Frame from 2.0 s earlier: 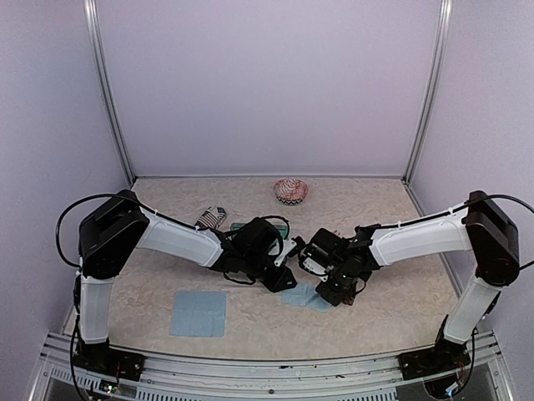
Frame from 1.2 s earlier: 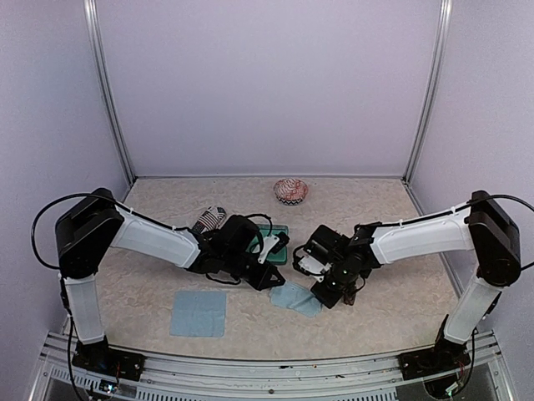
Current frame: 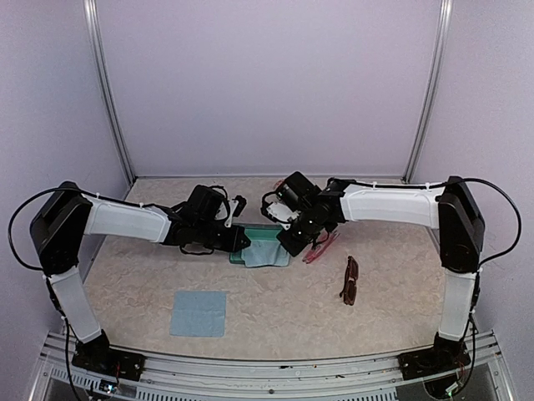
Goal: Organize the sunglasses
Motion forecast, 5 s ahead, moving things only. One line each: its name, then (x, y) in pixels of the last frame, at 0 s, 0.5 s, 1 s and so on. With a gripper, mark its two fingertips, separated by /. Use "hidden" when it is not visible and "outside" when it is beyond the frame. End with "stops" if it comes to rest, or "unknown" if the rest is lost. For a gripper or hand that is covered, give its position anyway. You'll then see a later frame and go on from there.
brown sunglasses: (350, 281) (350, 281) (350, 281) (350, 281) (350, 281) (350, 281) (350, 281) (350, 281) (355, 279) (354, 271) (320, 252)
robot's left gripper: (248, 243)/(248, 243) (248, 237)/(248, 237) (245, 242)/(245, 242) (241, 239)/(249, 239) (238, 235)/(248, 235) (240, 239)/(250, 240) (236, 236)/(252, 238) (224, 229)/(245, 232) (212, 225)/(234, 228) (205, 223)/(227, 226) (171, 202)/(195, 199)
robot's right gripper: (286, 245)/(286, 245) (281, 240)/(281, 240) (281, 242)/(281, 242) (277, 243)/(281, 239) (281, 241)/(288, 235) (310, 242)/(321, 235) (343, 265)/(357, 262) (346, 268)/(359, 266) (353, 266)/(357, 265) (357, 262)/(357, 262) (328, 235)/(328, 235)

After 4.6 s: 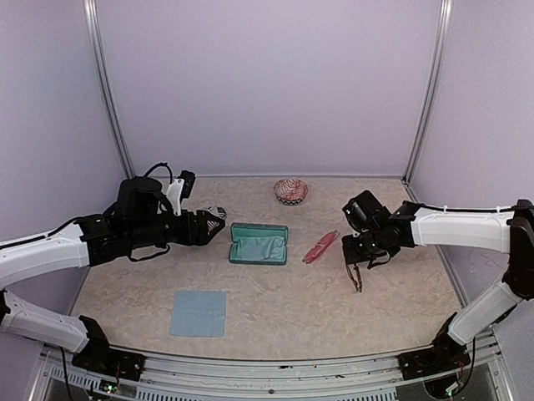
brown sunglasses: (353, 268) (307, 245) (269, 226) hidden (257, 248) stops
robot's left gripper: (202, 221)/(223, 223) (142, 185)/(168, 179) (120, 196)/(147, 189) (113, 196)/(139, 187) stops
robot's right gripper: (351, 252)/(351, 252) (307, 223)/(307, 223) (262, 220)/(262, 220) (246, 237)/(246, 237) (244, 245)/(244, 245) (245, 248)/(245, 248) (248, 251)/(248, 246) (245, 252)/(246, 234) (237, 209)/(247, 188) (246, 172)/(265, 165) (245, 190)/(262, 188)

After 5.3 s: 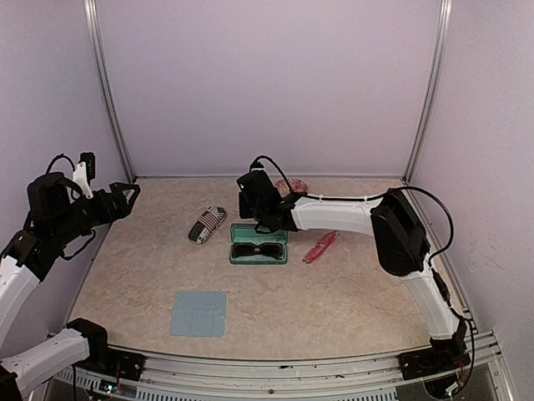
teal glasses case: (259, 244) (258, 247) (258, 252) (257, 256) (256, 256) (257, 249) (257, 239) (259, 229) stops
robot's left gripper: (113, 196)/(138, 188) (113, 196)/(138, 188) (113, 196)/(138, 188) (114, 196)/(138, 188) (115, 197)/(140, 189) (118, 200)/(143, 191) (140, 215)/(164, 207) (171, 212)/(196, 205) (182, 220)/(209, 220) (189, 220)/(212, 226) (195, 227)/(215, 234)
robot's right gripper: (244, 200)/(262, 200) (247, 210)/(263, 212) (244, 224)/(262, 224) (242, 241)/(260, 241) (247, 250)/(265, 246) (245, 285)/(261, 280) (251, 261)/(267, 259) (263, 236)/(279, 236) (275, 241)/(295, 238) (289, 244)/(310, 238) (290, 249)/(311, 243)

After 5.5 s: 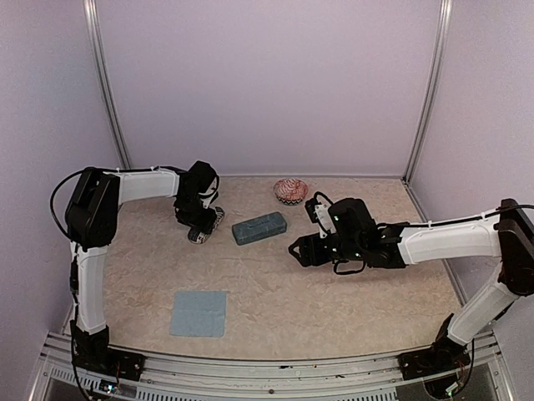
flag-patterned glasses case: (206, 225) (212, 209) (237, 213) (266, 225) (270, 220) (271, 225) (269, 231) (272, 231) (276, 226) stops
robot's left gripper: (194, 226)/(210, 233) (197, 218)/(214, 222) (226, 226)/(243, 227) (255, 236)/(271, 238) (257, 230)/(272, 231) (258, 236)/(273, 238) (255, 241)/(270, 243) (257, 239)/(268, 237) (265, 229)/(272, 227) (266, 229)/(271, 228) (265, 234)/(268, 233)
robot's right gripper: (289, 250)/(310, 244) (287, 246)/(307, 241) (276, 233)/(293, 229) (274, 223)/(287, 224) (275, 224)/(287, 228) (276, 222)/(288, 227) (280, 228)/(293, 232) (285, 230)/(301, 233) (289, 229)/(305, 230) (287, 223)/(296, 224) (285, 226)/(290, 229)

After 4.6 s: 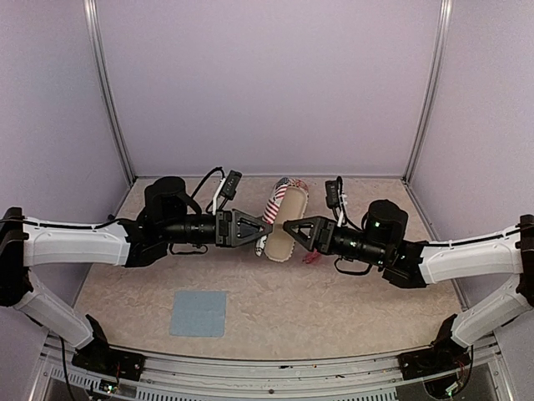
flag-patterned glasses case: (281, 221) (280, 227) (283, 224) (284, 222) (281, 241) (277, 259) (269, 255) (268, 252) (267, 250) stops
robot's left gripper: (266, 230)/(271, 229) (265, 234)/(268, 233) (263, 237)/(266, 236) (236, 215)/(244, 212) (175, 191)/(194, 184) (140, 191)/(169, 187) (138, 201)/(167, 198) (136, 202)/(164, 198) (136, 203)/(164, 199) (136, 203)/(164, 199) (138, 207)/(166, 202)
robot's right gripper: (285, 225)/(294, 227) (286, 224)/(289, 226) (288, 227)/(288, 228) (300, 208)/(301, 208) (290, 228)/(291, 227) (271, 237)/(271, 236) (264, 241)/(264, 239) (262, 244)/(262, 232) (259, 246)/(261, 230) (283, 226)/(291, 215) (257, 263)/(264, 254)

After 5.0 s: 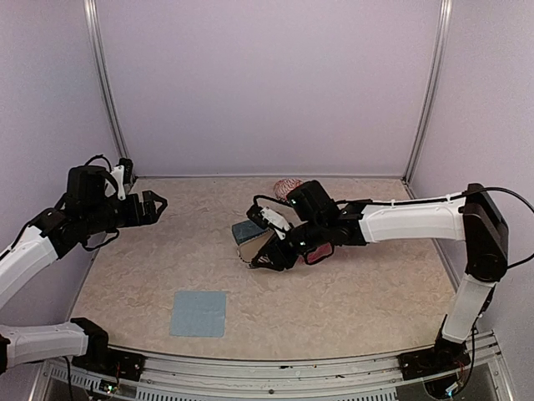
robot's left gripper: (138, 207)/(166, 202) (134, 206)/(161, 200) (132, 205)/(159, 199) (131, 205)/(157, 198) stops
robot's right gripper: (253, 264)/(260, 255) (215, 285)/(216, 273) (205, 289)/(204, 279) (198, 290)/(198, 279) (198, 293)/(199, 284) (197, 294)/(198, 287) (197, 293)/(197, 293) (201, 294)/(201, 294) (198, 293)/(198, 292) (191, 290)/(193, 278) (192, 296)/(194, 283)

